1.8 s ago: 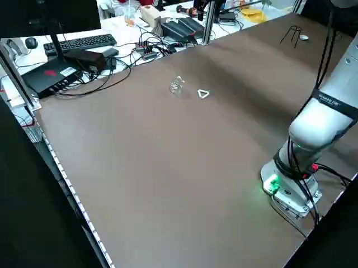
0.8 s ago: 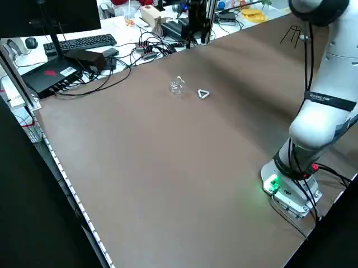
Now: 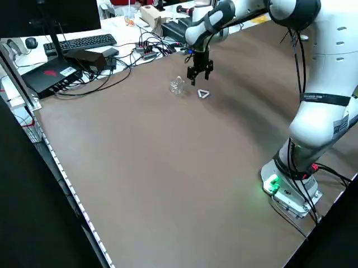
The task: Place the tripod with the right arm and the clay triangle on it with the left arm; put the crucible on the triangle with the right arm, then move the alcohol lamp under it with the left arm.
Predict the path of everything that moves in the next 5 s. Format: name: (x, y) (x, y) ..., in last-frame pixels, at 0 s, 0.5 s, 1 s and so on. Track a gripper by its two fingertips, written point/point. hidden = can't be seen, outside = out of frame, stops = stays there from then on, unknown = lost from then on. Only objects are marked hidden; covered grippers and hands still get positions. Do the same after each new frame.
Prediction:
white clay triangle: (203, 94) (203, 94) (203, 94) (203, 94) (203, 94) (203, 90) (204, 85) (205, 80) (210, 65) (220, 53) (227, 46)
black wire tripod: (292, 36) (292, 36) (292, 36) (292, 36) (292, 36) (291, 34) (290, 31) (289, 29) (282, 30) (273, 42) (262, 51)
robot's left gripper: (206, 79)/(194, 84) (206, 85)/(192, 88) (205, 88)/(191, 90) (203, 91)/(192, 92) (201, 94)/(194, 94) (198, 94)/(196, 95) (198, 92)/(196, 92) (203, 80)/(201, 81) (207, 65)/(205, 66) (215, 53)/(214, 54) (225, 44)/(224, 45)
robot's right gripper: (316, 2)/(310, 5) (310, 10)/(304, 13) (303, 20)/(299, 21) (299, 25)/(295, 26) (298, 28)/(295, 29) (298, 29)/(296, 30) (297, 29)/(297, 30) (295, 23)/(295, 23) (291, 23)/(290, 23) (284, 34)/(283, 34) (269, 47)/(268, 47)

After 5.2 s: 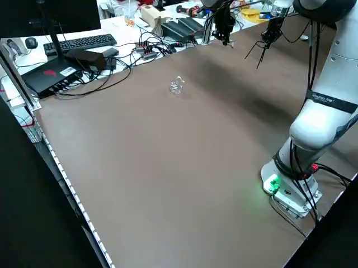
white clay triangle: (230, 44) (233, 40) (236, 40) (239, 41) (246, 44) (253, 46) (258, 49) (262, 51) (262, 52) (261, 54) (260, 55)
black wire tripod: (257, 54) (256, 58) (256, 61) (257, 63) stops
robot's left gripper: (227, 43)/(225, 45) (230, 38)/(229, 39) (232, 38)/(231, 39) (236, 40)/(235, 41) (245, 42)/(244, 44) (251, 46)/(249, 48) (258, 48)/(257, 50) (260, 50)/(259, 51) (260, 51)/(259, 52) (261, 52)/(259, 54) (261, 49)/(257, 54)
robot's right gripper: (267, 48)/(266, 48) (266, 53)/(265, 53) (266, 57)/(265, 57) (268, 55)/(261, 55) (273, 36)/(266, 36) (283, 20)/(278, 21) (293, 15)/(288, 16) (300, 20)/(297, 21) (304, 25)/(302, 27) (306, 31)/(304, 32) (305, 34)/(304, 35)

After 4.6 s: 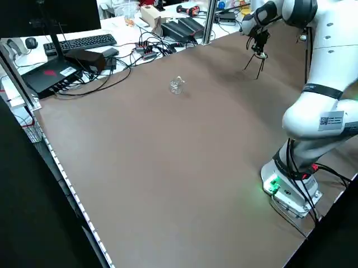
robot's left gripper: (261, 52)/(259, 54) (260, 47)/(255, 53) (243, 33)/(235, 43) (215, 38)/(205, 48) (193, 46)/(178, 55) (177, 58)/(160, 64) (163, 71)/(145, 74) (163, 70)/(146, 70) (162, 76)/(146, 73) (168, 86)/(154, 81) (176, 89)/(163, 83)
robot's right gripper: (305, 31)/(303, 33) (305, 35)/(304, 36) (304, 38)/(304, 38) (302, 37)/(302, 37) (300, 27)/(300, 27) (294, 22)/(293, 22) (285, 29)/(285, 29) (273, 37)/(273, 36) (269, 45)/(269, 45) (267, 50)/(266, 49) (265, 50)/(265, 50)

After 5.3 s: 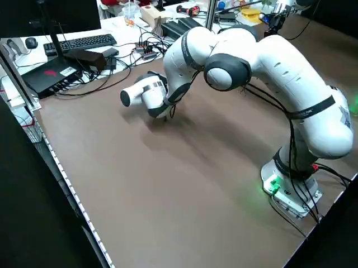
robot's left gripper: (179, 92)/(166, 86) (182, 90)/(169, 84) (185, 89)/(173, 83) (184, 87)/(174, 82) (197, 79)/(188, 73) (226, 72)/(219, 65) (242, 67)/(235, 61) (246, 68)/(239, 61) (248, 69)/(241, 63) stops
robot's right gripper: (265, 51)/(265, 50) (265, 51)/(265, 51) (265, 51)/(264, 51) (265, 49)/(263, 49) (266, 45)/(264, 44) (282, 22)/(280, 22) (306, 0)/(304, 1) outside outside outside outside

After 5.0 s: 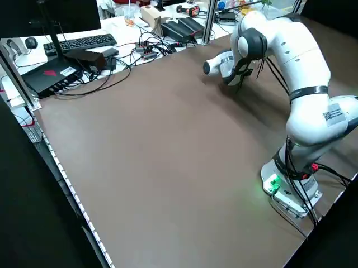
robot's left gripper: (251, 70)/(243, 64) (251, 72)/(244, 66) (252, 72)/(245, 66) (253, 73)/(245, 66) (251, 72)/(242, 65) (248, 73)/(238, 66) (243, 74)/(233, 67) (243, 73)/(233, 66) (242, 71)/(232, 65) (245, 71)/(237, 66) (247, 71)/(240, 66)

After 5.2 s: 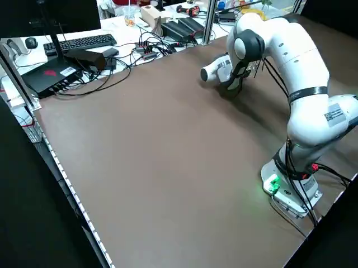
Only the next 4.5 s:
robot's left gripper: (248, 71)/(241, 66) (252, 71)/(244, 66) (254, 71)/(246, 67) (254, 72)/(247, 67) (253, 71)/(246, 67) (255, 72)/(248, 67) (256, 72)/(248, 67) (251, 69)/(242, 64) (241, 65)/(230, 61) (228, 55)/(216, 57)

